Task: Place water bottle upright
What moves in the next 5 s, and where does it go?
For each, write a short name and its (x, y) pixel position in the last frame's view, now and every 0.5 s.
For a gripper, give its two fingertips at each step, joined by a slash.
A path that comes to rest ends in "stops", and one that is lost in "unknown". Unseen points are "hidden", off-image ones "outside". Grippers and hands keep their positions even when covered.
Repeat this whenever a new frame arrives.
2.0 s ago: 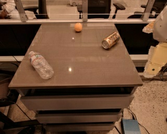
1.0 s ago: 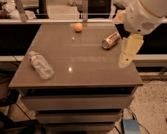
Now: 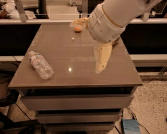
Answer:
robot gripper: (71, 25)/(97, 72) (62, 27)/(96, 69) (52, 29)/(94, 66) (40, 39)/(87, 60) (32, 48)/(78, 56) (31, 48)/(76, 56) (29, 49)/(76, 55) (24, 56)/(68, 54) (19, 62)/(60, 52) (20, 65)/(56, 54) (21, 69)/(53, 58)

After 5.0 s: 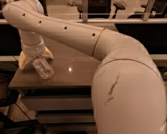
clear plastic water bottle: (41, 65) (41, 65) (38, 62) (38, 54) (40, 47) (41, 44) (41, 43) (40, 49) (41, 52) (46, 40) (49, 37)
robot gripper: (21, 69)/(53, 58) (27, 67)/(46, 58) (27, 63)/(41, 55) (27, 55)/(40, 47) (26, 47)/(39, 39) (26, 43)/(38, 36) (26, 42)/(37, 35) (25, 48)/(36, 41) (28, 51)/(38, 42) (34, 37)/(43, 30) (38, 34)/(47, 26)

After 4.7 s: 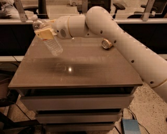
clear plastic water bottle: (47, 36) (50, 37) (52, 40) (54, 43) (56, 45) stops
robot gripper: (36, 33)/(44, 26) (40, 35)/(49, 27) (43, 37)/(52, 29) (45, 40)/(54, 32) (47, 42)/(56, 34) (47, 43)/(57, 35) (47, 43)/(57, 35) (46, 45)/(57, 36) (45, 52)/(64, 35) (48, 59)/(73, 34) (58, 62)/(85, 35)

